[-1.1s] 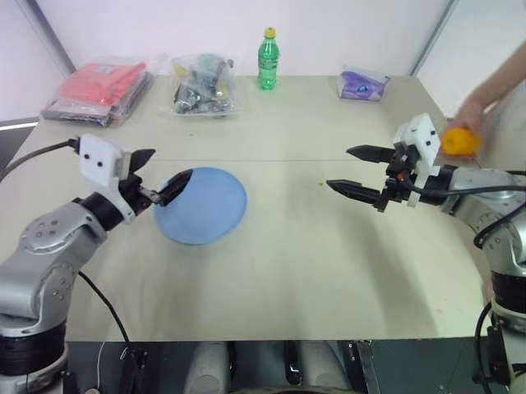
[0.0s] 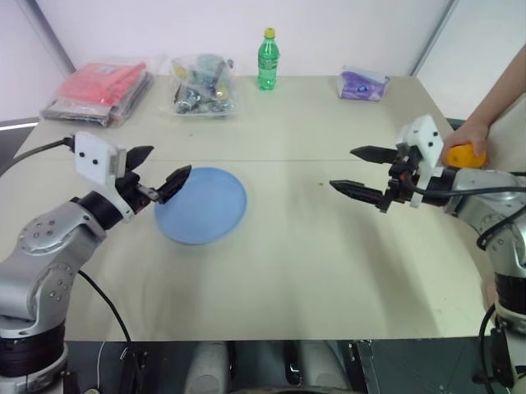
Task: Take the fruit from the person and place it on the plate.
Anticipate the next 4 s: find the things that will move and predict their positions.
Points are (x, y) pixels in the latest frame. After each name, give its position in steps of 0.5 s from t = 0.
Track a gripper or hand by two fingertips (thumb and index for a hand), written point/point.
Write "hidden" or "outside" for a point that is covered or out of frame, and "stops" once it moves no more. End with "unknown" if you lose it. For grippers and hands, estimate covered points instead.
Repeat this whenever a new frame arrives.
orange fruit: (466, 158) (403, 129) (323, 94) (291, 78) (288, 75) (286, 73) (271, 99) (232, 167) (215, 198)
left gripper: (154, 147)/(192, 166) (158, 146)/(195, 165) (162, 145)/(200, 165) (164, 142)/(201, 163) (163, 140)/(201, 161) (161, 140)/(200, 161) (148, 148)/(187, 167) (119, 167)/(161, 183) (108, 175)/(150, 190)
right gripper: (350, 151)/(330, 182) (343, 135)/(319, 156) (333, 113)/(306, 122) (312, 93)/(290, 86) (293, 85)/(274, 78) (284, 76)/(268, 65) (268, 101)/(256, 96) (232, 162)/(220, 173) (216, 190)/(204, 207)
hand on the left: (478, 155)/(444, 161) (416, 123)/(380, 133) (339, 83)/(301, 99) (308, 67)/(268, 83) (307, 64)/(265, 79) (306, 63)/(263, 76) (330, 80)/(289, 89) (389, 127)/(356, 123) (411, 146)/(381, 136)

